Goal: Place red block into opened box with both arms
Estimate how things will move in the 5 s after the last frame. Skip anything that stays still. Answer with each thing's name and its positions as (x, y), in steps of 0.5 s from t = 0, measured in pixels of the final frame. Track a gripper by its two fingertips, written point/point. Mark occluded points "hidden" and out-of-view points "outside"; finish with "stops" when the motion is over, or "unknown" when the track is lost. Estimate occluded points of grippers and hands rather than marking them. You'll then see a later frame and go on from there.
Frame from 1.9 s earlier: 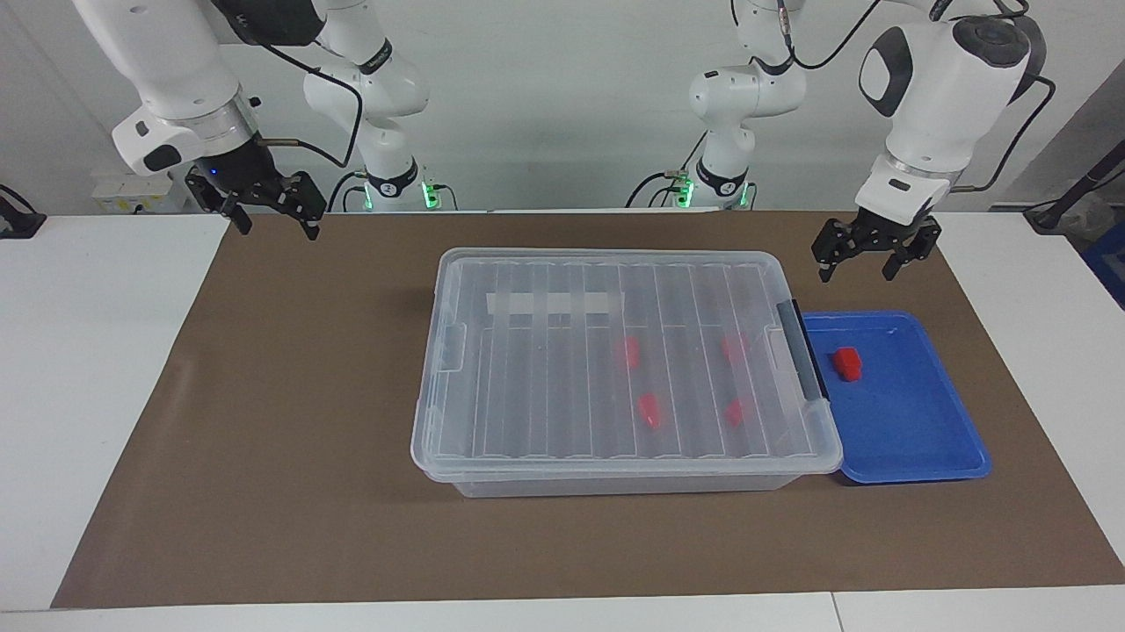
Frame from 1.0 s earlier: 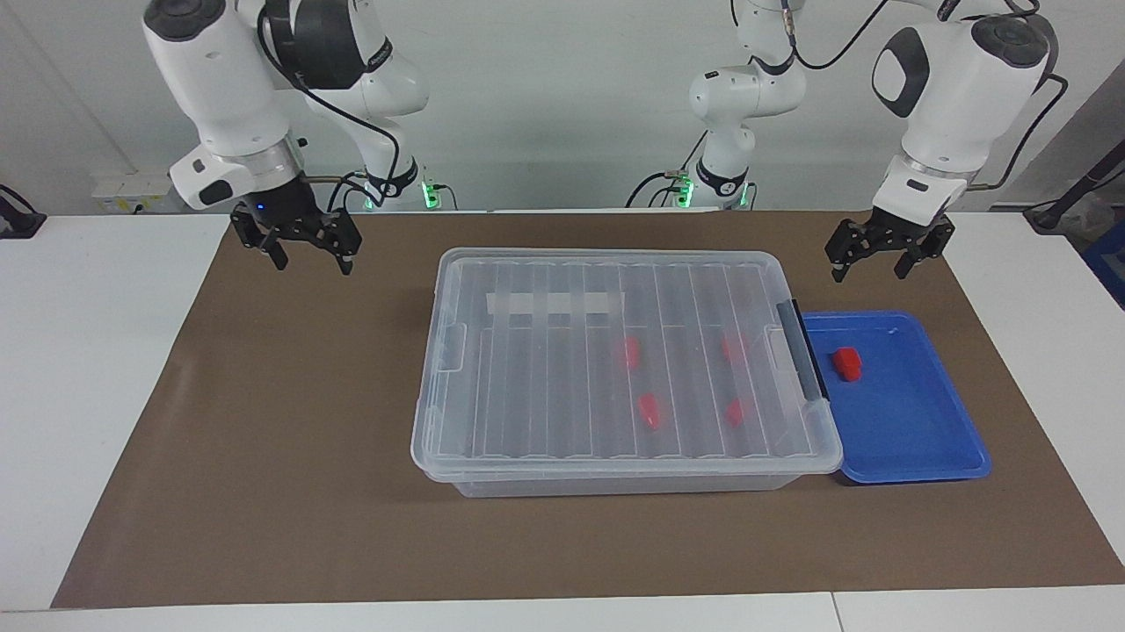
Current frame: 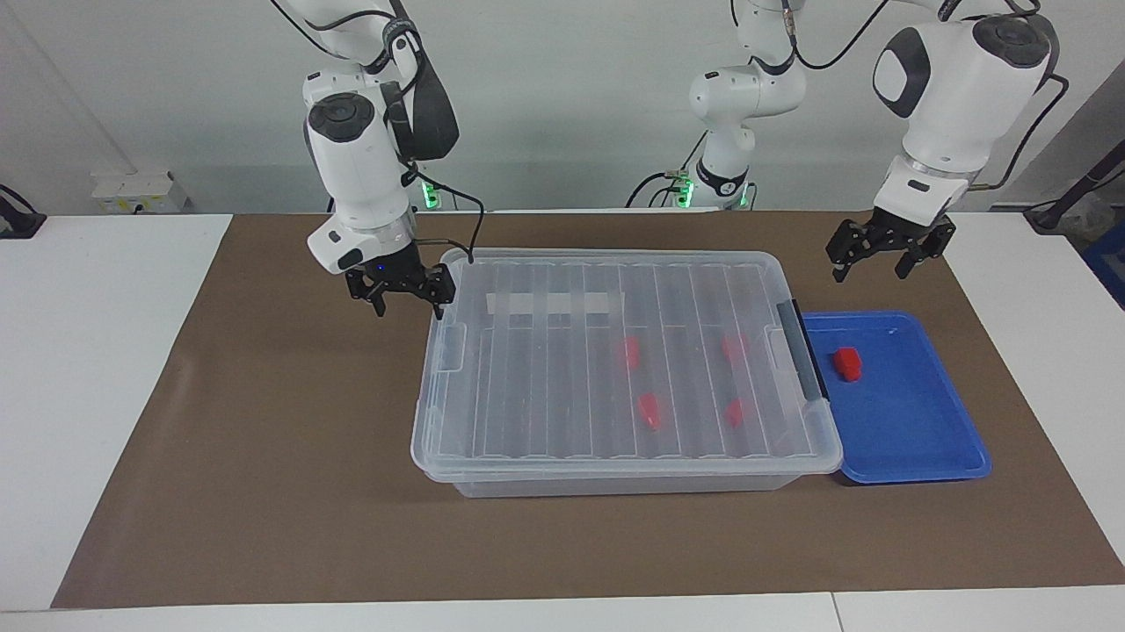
clear plastic lid: (621, 358) (617, 358) (615, 358) (595, 358) (527, 358) (474, 358) (452, 358) stops
robot's left gripper: (842, 277)/(900, 273) (842, 277)/(900, 273) (842, 277)/(900, 273) (842, 277)/(900, 273) (842, 277)/(900, 273) (842, 277)/(900, 273) (842, 277)/(900, 273) (841, 276)/(899, 272) (865, 267)/(920, 259) (859, 336)/(909, 330) (837, 366)/(882, 363)
robot's right gripper: (384, 313)/(438, 315) (387, 311)/(439, 312) (391, 316)/(442, 315) (343, 321)/(393, 317) (286, 326)/(337, 317) (254, 328)/(306, 315) (234, 328)/(288, 315) (232, 327)/(289, 313) (255, 302)/(317, 296) (253, 255)/(316, 263) (251, 242)/(314, 251)

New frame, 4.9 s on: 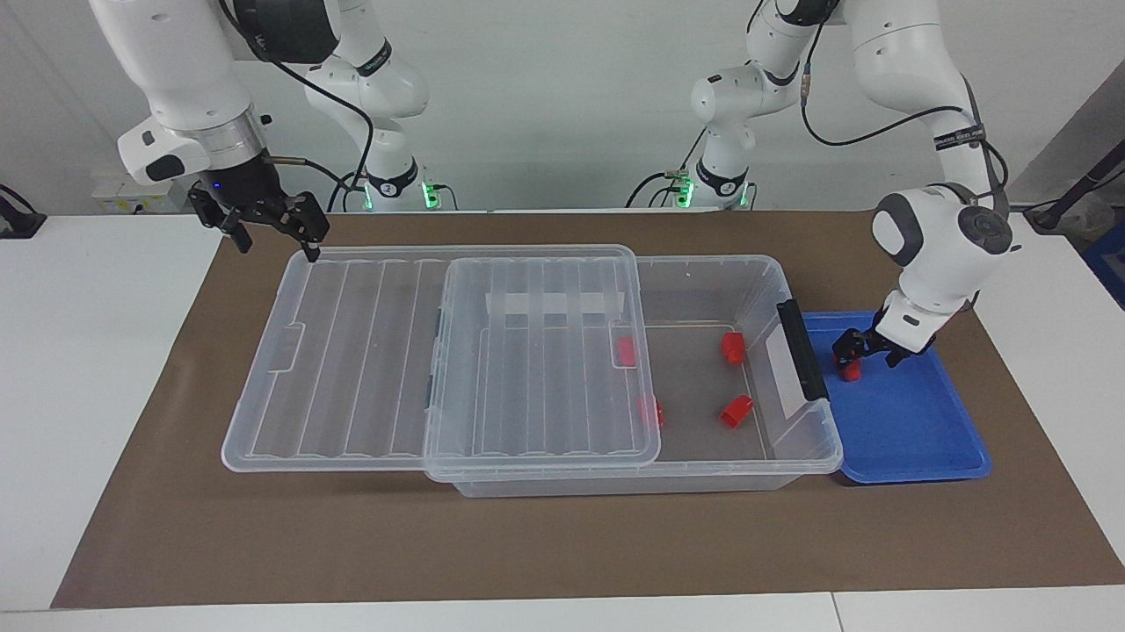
red block: (847, 363) (847, 363) (850, 363) (869, 342) (882, 295) (749, 322) (706, 355) (701, 368) (696, 375) stops
robot's left gripper: (844, 365)/(891, 361) (832, 363)/(875, 359) (840, 362)/(856, 360) (855, 337)/(871, 334) (854, 291)/(870, 286) (729, 324)/(745, 317) (691, 362)/(707, 356) (686, 373)/(701, 368) (683, 377)/(698, 372) (683, 378)/(698, 373) (674, 381)/(711, 366)
robot's right gripper: (249, 248)/(313, 257) (254, 238)/(316, 247) (254, 238)/(316, 248) (255, 238)/(317, 247) (250, 230)/(313, 239) (244, 231)/(306, 240) (245, 233)/(307, 240) (238, 242)/(300, 249) (222, 302)/(251, 306) (223, 350)/(223, 350) (235, 360)/(236, 360)

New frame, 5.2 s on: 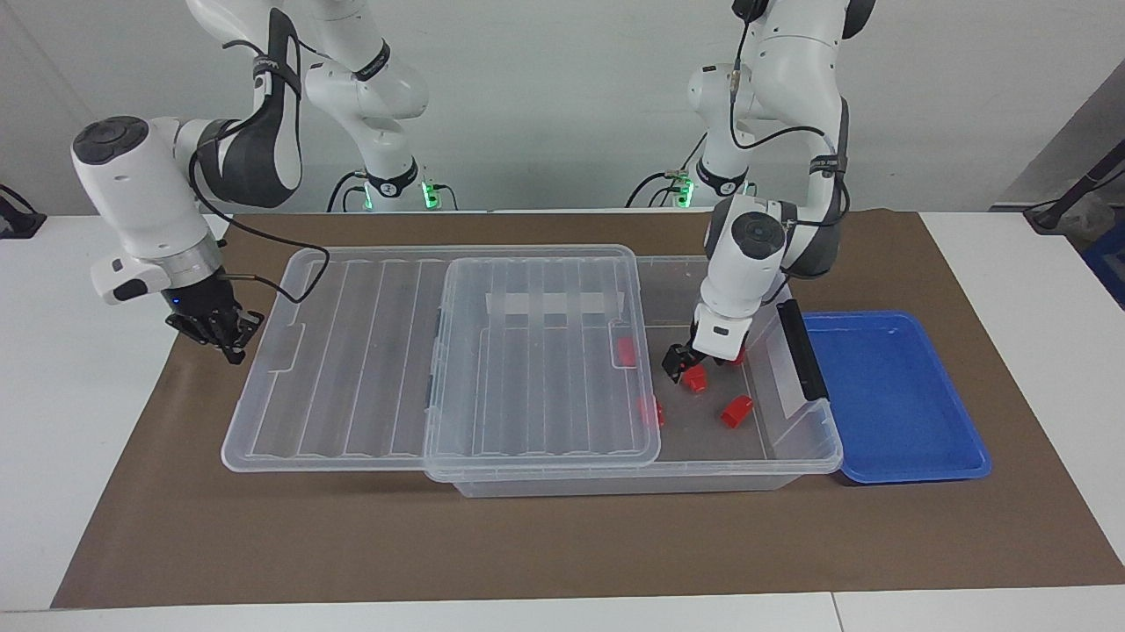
clear plastic lid: (452, 358) (452, 358) (466, 358) (508, 362) (537, 360) (599, 360) (612, 358) stops
robot's left gripper: (677, 379)/(716, 362) (711, 347)/(756, 329) (827, 289)/(881, 277) (848, 263)/(905, 257) (849, 255)/(907, 248) (834, 252)/(893, 247) (826, 242)/(886, 238) (817, 230)/(879, 228) (793, 236)/(855, 236) (815, 239)/(876, 237) (814, 242)/(875, 240)
robot's right gripper: (237, 359)/(238, 359) (246, 350)/(247, 350) (265, 351)/(266, 351) (314, 351)/(314, 351) (362, 346)/(363, 346) (406, 339)/(406, 339) (417, 336)/(418, 336) (419, 335)/(420, 335) (355, 315)/(375, 318) (264, 272)/(322, 281) (227, 238)/(290, 248)

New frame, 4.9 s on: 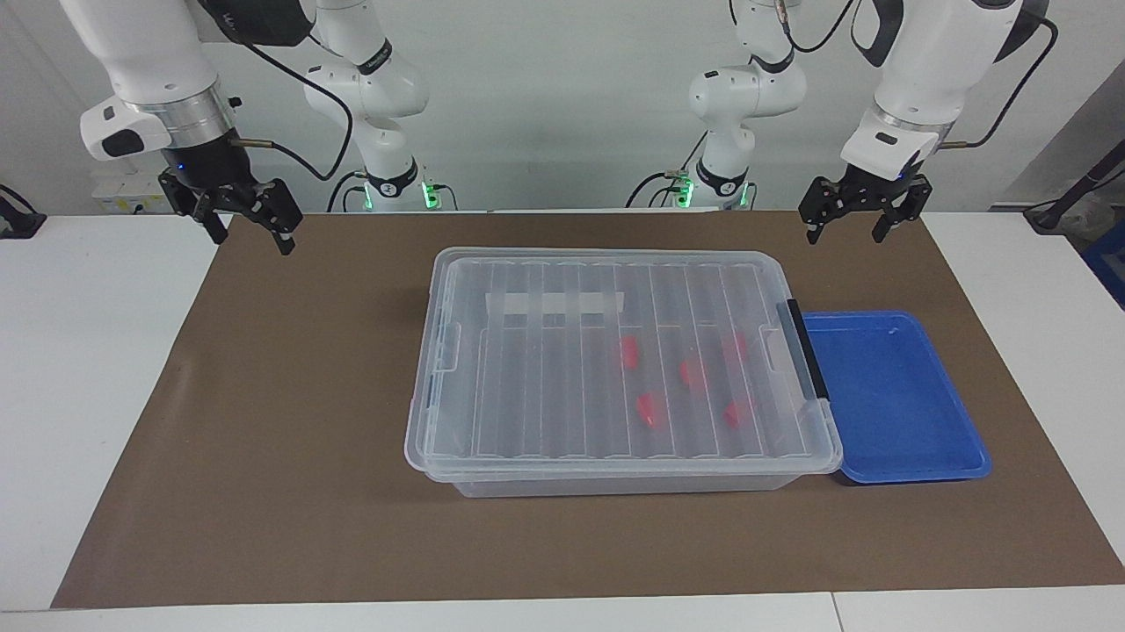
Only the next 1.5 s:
robot's left gripper: (815, 239)/(876, 237) (828, 246)/(889, 243) (842, 246)/(902, 241) (840, 246)/(899, 241)
robot's right gripper: (224, 239)/(287, 249) (237, 236)/(300, 245) (243, 237)/(305, 246) (248, 237)/(310, 246)

